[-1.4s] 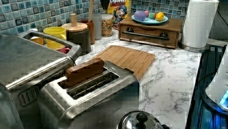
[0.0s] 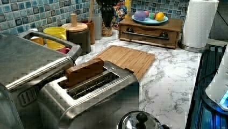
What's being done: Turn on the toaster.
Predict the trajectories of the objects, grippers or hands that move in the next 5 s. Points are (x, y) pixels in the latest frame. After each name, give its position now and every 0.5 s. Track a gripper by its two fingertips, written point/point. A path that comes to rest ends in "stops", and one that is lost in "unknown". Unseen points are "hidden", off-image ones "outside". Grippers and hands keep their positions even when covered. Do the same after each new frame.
brown toast slice: (85, 75) (85, 75) (85, 75) (85, 75) (85, 75) (85, 75) (85, 78) (85, 80) (85, 83) (85, 86) (85, 87)
black robot gripper: (108, 27)/(107, 26) (119, 42)/(118, 40) (128, 53)/(127, 52) (131, 57)/(129, 55) (129, 62)/(128, 61) (128, 67)/(127, 65) (130, 75)/(129, 74) (131, 78)/(130, 76) (130, 82)/(129, 81) (128, 86)/(127, 85) (128, 86)/(126, 84)

